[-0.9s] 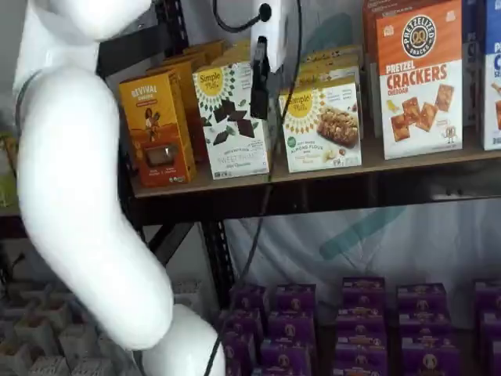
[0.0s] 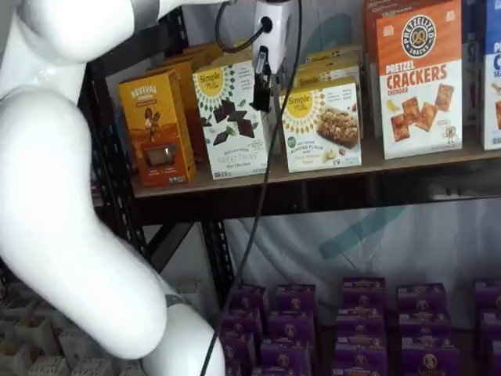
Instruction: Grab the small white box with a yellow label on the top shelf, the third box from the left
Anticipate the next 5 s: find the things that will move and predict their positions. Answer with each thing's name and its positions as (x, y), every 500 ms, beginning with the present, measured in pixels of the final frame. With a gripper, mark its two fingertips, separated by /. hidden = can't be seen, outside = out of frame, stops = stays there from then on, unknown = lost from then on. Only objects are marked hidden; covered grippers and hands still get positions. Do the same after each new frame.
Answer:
gripper: (263, 108)/(275, 75) (287, 107)/(297, 74) (299, 114)/(307, 84) (303, 123)/(310, 102) (303, 125)/(309, 103) (304, 124)/(309, 105) (304, 124)/(309, 106) (304, 122)/(310, 105) (306, 121)/(310, 107) (306, 120)/(309, 110) (306, 121)/(308, 112)

